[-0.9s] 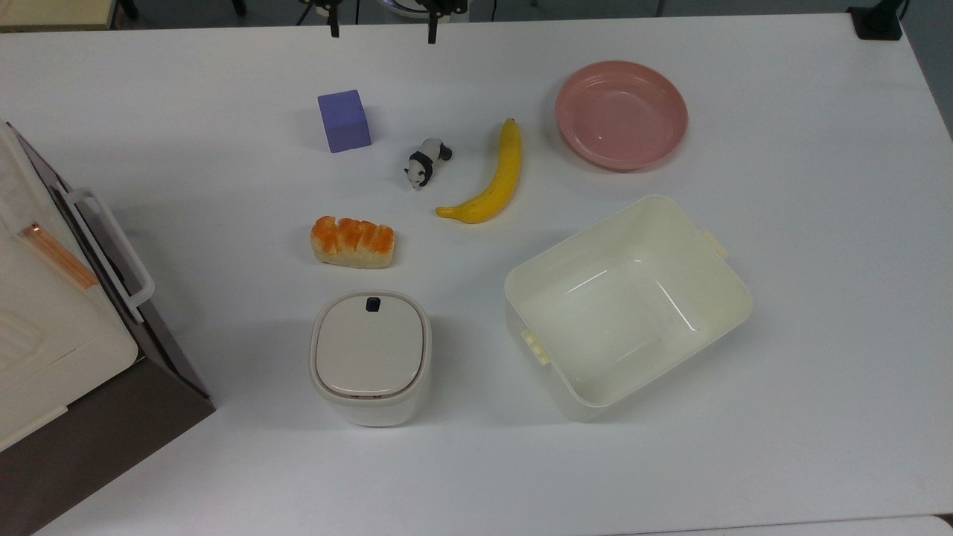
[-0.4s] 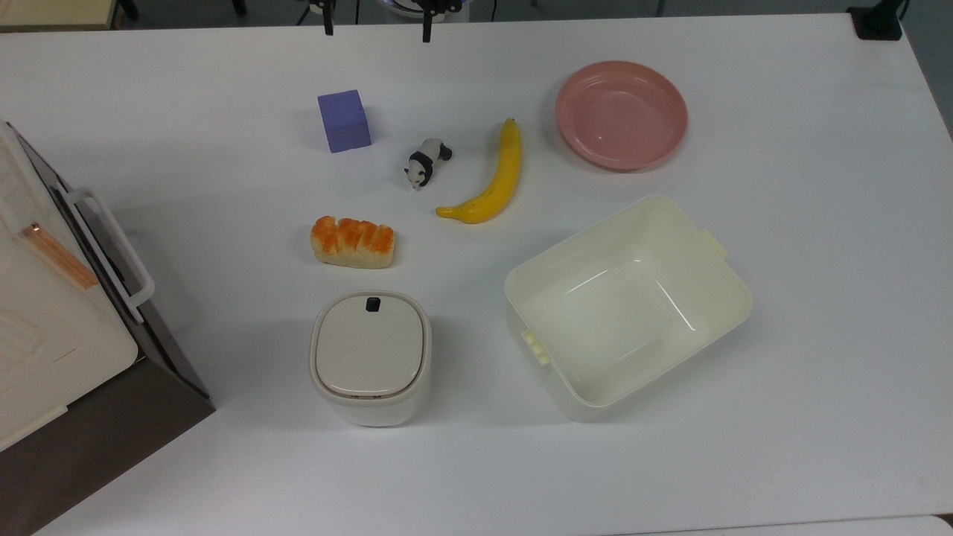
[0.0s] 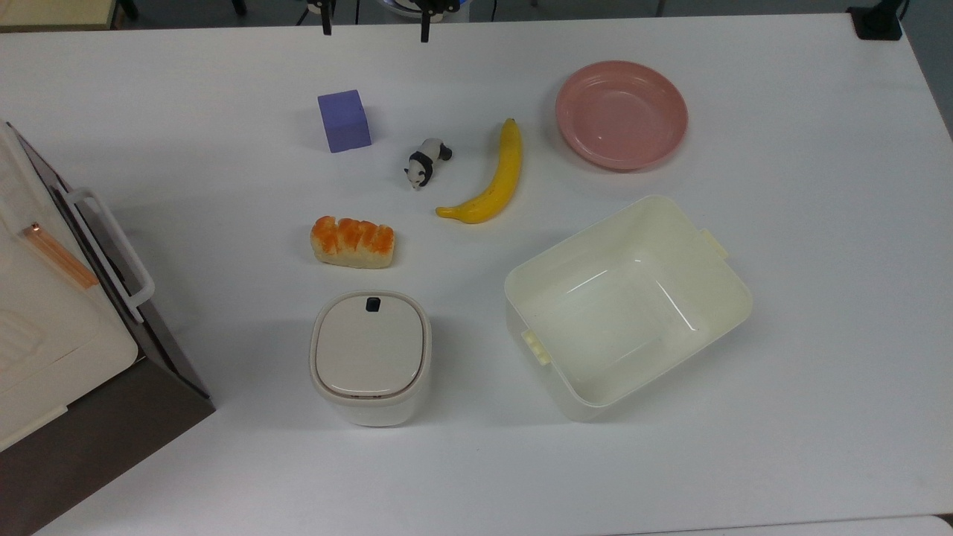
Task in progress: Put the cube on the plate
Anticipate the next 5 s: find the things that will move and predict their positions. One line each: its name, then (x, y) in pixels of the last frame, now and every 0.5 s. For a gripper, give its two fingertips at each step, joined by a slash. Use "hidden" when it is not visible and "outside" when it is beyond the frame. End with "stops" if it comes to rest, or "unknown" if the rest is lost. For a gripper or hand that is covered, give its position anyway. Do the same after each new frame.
purple cube: (344, 121) (344, 121) (344, 121) (344, 121) (344, 121) (345, 123) (355, 130) (491, 111) (591, 92) (607, 111) (606, 113)
black two-finger gripper: (328, 34)/(424, 42) (307, 24)/(405, 30) (272, 25)/(360, 24) (303, 83)/(375, 70) (321, 117)/(385, 103) (322, 121)/(365, 110) (333, 126)/(373, 116) (475, 107)/(505, 91) (577, 89)/(606, 69) (596, 101)/(639, 73) (579, 103)/(635, 77)

